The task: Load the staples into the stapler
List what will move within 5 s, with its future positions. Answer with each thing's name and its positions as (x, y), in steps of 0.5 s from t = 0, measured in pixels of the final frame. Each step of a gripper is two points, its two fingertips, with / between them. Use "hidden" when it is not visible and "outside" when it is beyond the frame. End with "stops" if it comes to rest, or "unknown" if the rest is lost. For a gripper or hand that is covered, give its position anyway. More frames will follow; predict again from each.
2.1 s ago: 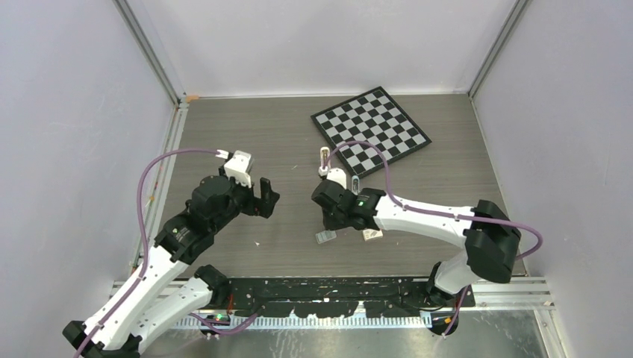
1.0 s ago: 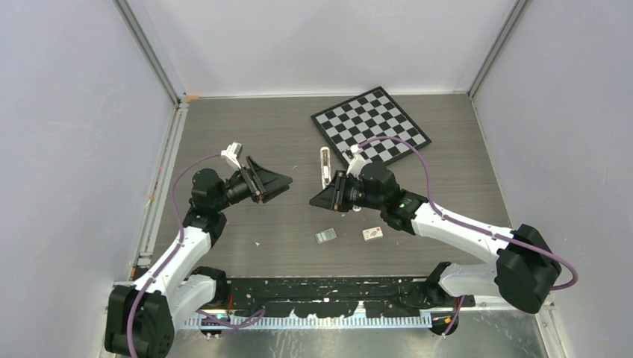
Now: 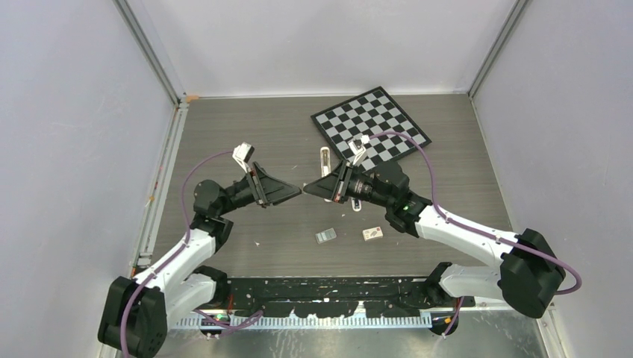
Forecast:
small staple strip: (303, 192) (303, 195) (302, 197) (302, 197) (302, 197) (302, 197) (302, 197) (300, 198) (295, 204) (290, 209) (293, 215)
robot's left gripper: (301, 190)/(299, 188) (302, 189)/(300, 185) (301, 187)/(300, 185) (301, 188)/(300, 186) (302, 188)/(301, 187) (302, 189)/(301, 188) (301, 189)/(300, 188) (300, 188)/(300, 187) (297, 193)/(298, 192) (288, 207)/(290, 207) (290, 211)/(293, 211)
robot's right gripper: (305, 188)/(307, 188) (305, 190)/(306, 190) (302, 194)/(303, 194) (302, 193)/(303, 193) (302, 193)/(303, 193) (301, 193)/(302, 194) (301, 194)/(302, 194) (300, 194)/(301, 194) (307, 196)/(313, 198) (328, 199)/(344, 201) (347, 200)/(365, 202)

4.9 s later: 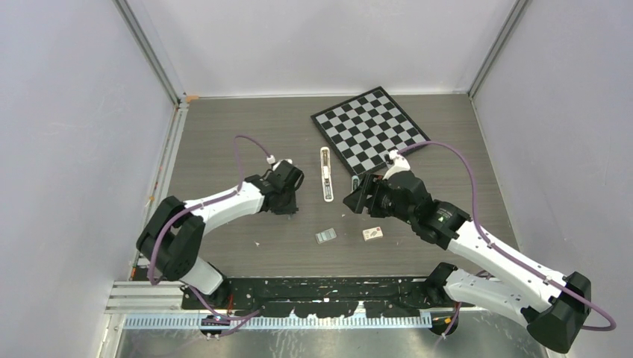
robot's left gripper: (290, 211)/(293, 211) (290, 213)/(293, 213) (288, 215)/(293, 215) (288, 216)/(294, 217) (289, 215)/(293, 215) (310, 184)/(313, 184) (324, 186)/(327, 186) (329, 183)/(333, 183) (326, 184)/(330, 183) (325, 184)/(328, 184) (338, 188)/(341, 188)
robot's right gripper: (345, 200)/(363, 202) (352, 199)/(371, 201) (355, 196)/(374, 200) (355, 196)/(374, 200) (356, 197)/(375, 201) (359, 199)/(378, 205) stops

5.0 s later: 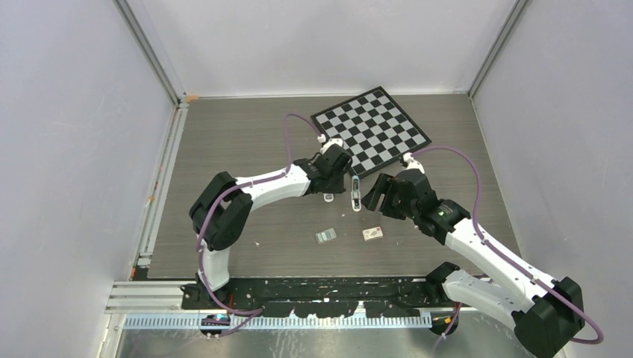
robot's left gripper: (337, 188)/(341, 188) (332, 191)/(336, 191) (325, 196)/(328, 197) (323, 188)/(326, 188) (319, 182)/(322, 183) (320, 184)/(323, 185) (320, 183)/(323, 184) (320, 184)/(323, 185) (319, 185)/(322, 186) (319, 185)/(322, 186) (314, 180)/(324, 183)

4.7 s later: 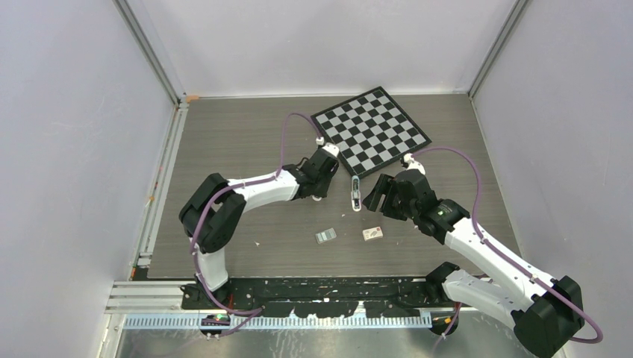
robot's left gripper: (316, 186)/(323, 188) (305, 179)/(317, 181) (311, 187)/(318, 187) (313, 188)/(317, 188) (315, 187)/(319, 187) (316, 187)/(319, 187) (315, 186)/(319, 186) (316, 186)/(319, 186) (302, 185)/(307, 184) (299, 179)/(306, 177) (308, 189)/(312, 188)
robot's right gripper: (365, 201)/(384, 207) (356, 188)/(375, 194) (334, 153)/(352, 156) (329, 154)/(340, 154) (326, 166)/(336, 166) (330, 155)/(345, 155) (325, 153)/(332, 153) (324, 163)/(332, 162) (327, 168)/(333, 169) (319, 174)/(325, 175) (316, 180)/(322, 181)

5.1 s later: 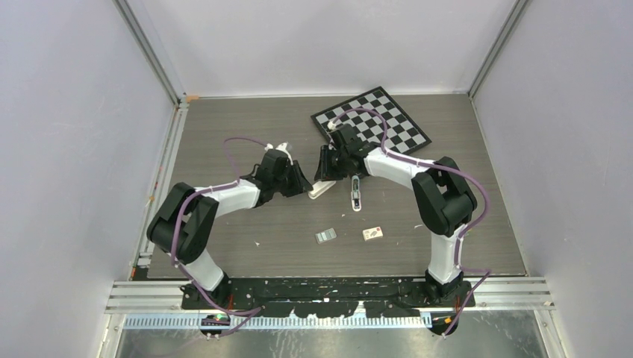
robot's left gripper: (307, 189)/(311, 188) (293, 182)/(303, 180) (263, 190)/(290, 190) (258, 203)/(285, 204) (283, 227)/(289, 226) (296, 237)/(298, 236) (310, 237)/(311, 236) (315, 236)/(316, 235) stops
robot's right gripper: (316, 180)/(322, 180) (322, 180)/(333, 180) (315, 221)/(325, 219) (321, 232)/(329, 230) stops

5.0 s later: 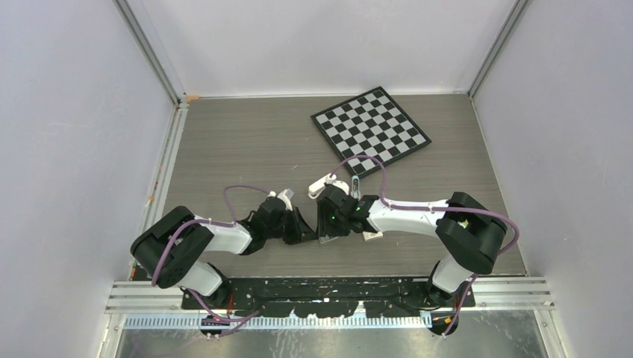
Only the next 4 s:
robot's left gripper: (316, 236)/(317, 236) (317, 237)/(318, 236) (317, 237)/(318, 237) (317, 237)/(318, 237) (317, 237)/(318, 237) (317, 237)/(318, 237) (314, 237)/(315, 236) (310, 235)/(311, 235) (306, 225)/(308, 225)
robot's right gripper: (317, 234)/(329, 233) (315, 228)/(326, 228) (325, 229)/(335, 229) (326, 234)/(334, 234) (325, 235)/(331, 234) (326, 234)/(329, 234) (327, 234)/(329, 234) (326, 229)/(329, 229) (331, 216)/(333, 216)

